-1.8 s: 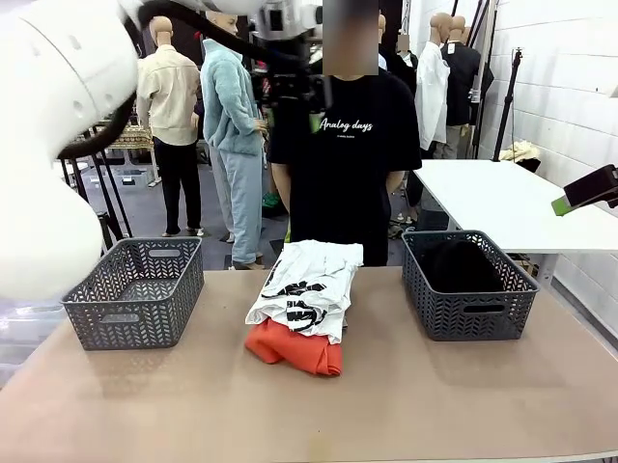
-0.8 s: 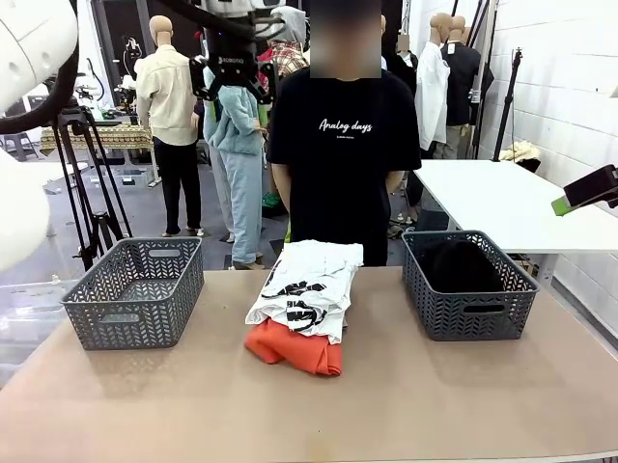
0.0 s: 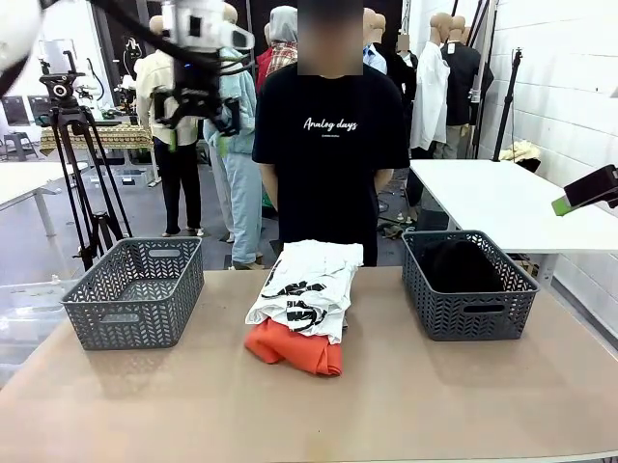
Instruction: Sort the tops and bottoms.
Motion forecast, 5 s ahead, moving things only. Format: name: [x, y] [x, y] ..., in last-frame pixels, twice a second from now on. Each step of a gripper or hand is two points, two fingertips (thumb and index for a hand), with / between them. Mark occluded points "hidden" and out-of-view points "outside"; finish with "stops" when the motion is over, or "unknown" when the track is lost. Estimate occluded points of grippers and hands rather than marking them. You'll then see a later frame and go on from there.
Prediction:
robot's left gripper: [220, 155]/[177, 149] [174, 206]/[128, 208] [160, 226]/[112, 225] [153, 202]/[104, 202] [144, 200]/[102, 200] [132, 181]/[93, 183] stops
robot's right gripper: [605, 204]/[556, 209] [604, 204]/[555, 209] [604, 204]/[555, 209] [604, 204]/[555, 209] [605, 204]/[556, 209] [605, 204]/[556, 209] [506, 170]/[474, 180] [406, 169]/[386, 174] [376, 197]/[359, 202] [373, 205]/[356, 210] [359, 212]/[346, 222]

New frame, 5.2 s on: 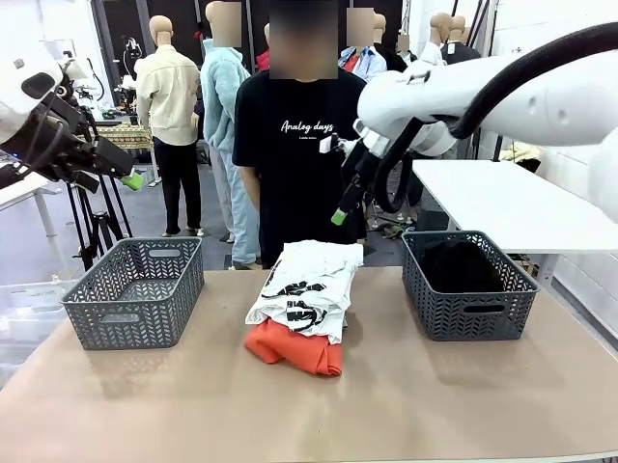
white T-shirt with black print: [307, 289] [307, 289] [307, 289] [306, 291] [306, 295] [306, 293] [303, 275] [309, 258] [312, 252] [322, 198] [318, 209]
robot's right gripper: [347, 211]/[336, 223] [328, 221]/[317, 232] [323, 237]/[315, 245] [319, 252]/[311, 260] [322, 261]/[318, 267] [321, 267]/[320, 268] [312, 226]/[311, 227] [316, 208]/[315, 209] [319, 203]/[316, 205] [327, 150]/[324, 152] [325, 162]/[322, 164]

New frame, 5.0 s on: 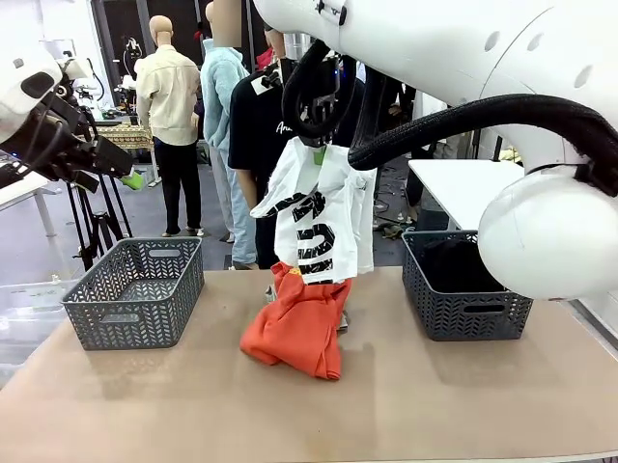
hand on the left: outside outside [256, 271]/[249, 279] [255, 273]/[248, 281] [254, 273]/[248, 281] [253, 273]/[247, 281] [166, 195]/[174, 206] [143, 196]/[146, 220] [136, 197]/[145, 235] [134, 196]/[142, 234] [128, 191]/[136, 230]
hand on the right: outside [375, 261]/[380, 267] [379, 265]/[387, 273] outside outside [371, 205]/[371, 223] outside [379, 260]/[389, 265] [389, 261]/[397, 266] [387, 261]/[391, 264] [373, 261]/[375, 268]

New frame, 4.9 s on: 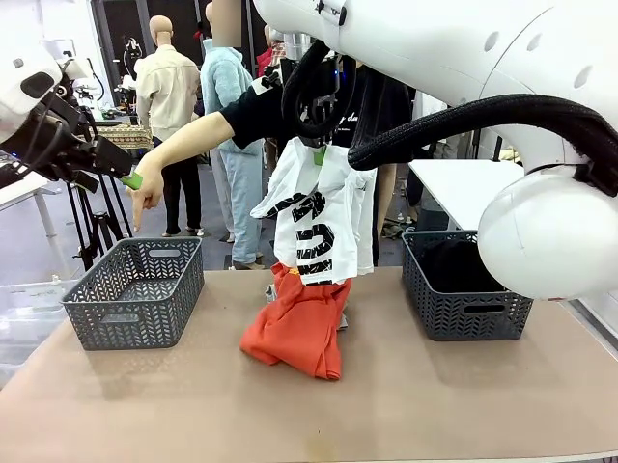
white T-shirt with black print: [318, 209] [295, 204] [256, 199] [252, 198] [212, 200] [187, 201] [173, 195] [153, 212] [136, 236] [140, 244] [133, 252]
hand on the left: [128, 192]/[136, 231] [126, 189]/[136, 227] [125, 185]/[134, 222] [121, 184]/[132, 221] [116, 182]/[127, 219] [116, 181]/[127, 215] [123, 180]/[131, 209] outside outside outside outside
robot's left gripper: [135, 183]/[95, 185] [70, 174]/[23, 175] [33, 173]/outside stops
robot's right gripper: [325, 162]/[322, 164] [298, 155]/[295, 157] [268, 156]/[265, 158] [267, 152]/[264, 154] [221, 160]/[218, 163] [215, 163]/[211, 165] [188, 152]/[184, 154] [173, 169]/[169, 172] [158, 199]/[154, 201] [162, 205]/[158, 207] [154, 217]/[150, 219]

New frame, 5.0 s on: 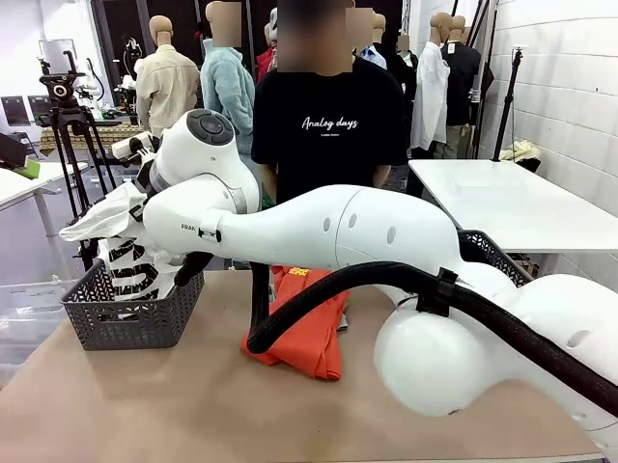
white T-shirt with black print: [133, 252] [137, 261] [131, 270] [126, 283] [127, 288] stops
robot's right gripper: [154, 217]/[150, 219] [159, 237]/[155, 239] [164, 242]/[143, 251] [166, 209]/[132, 224] [171, 218]/[138, 233] [169, 213]/[136, 228] [169, 213]/[136, 228] [169, 213]/[136, 228] [169, 213]/[136, 228] [169, 212]/[135, 227] [163, 178]/[122, 193]

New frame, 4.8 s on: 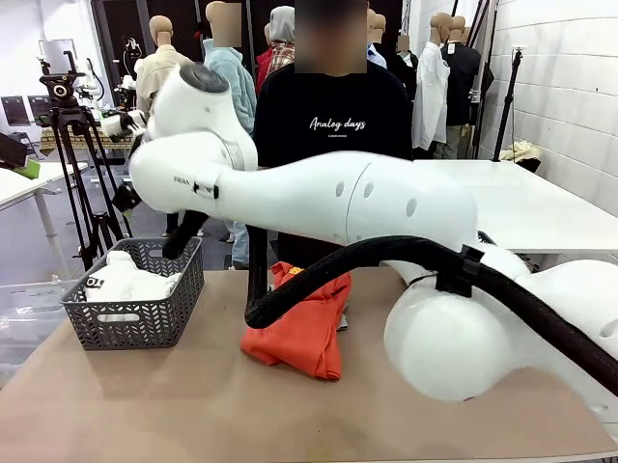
robot's right gripper: [164, 193]/[128, 210] [175, 175]/[127, 185] [180, 168]/[129, 175] [228, 167]/[180, 171] [276, 131]/[224, 120] [283, 132]/[228, 122] [309, 157]/[260, 150] [409, 184]/[364, 175] [419, 198]/[371, 187] [447, 191]/[394, 183] [532, 260]/[470, 248]

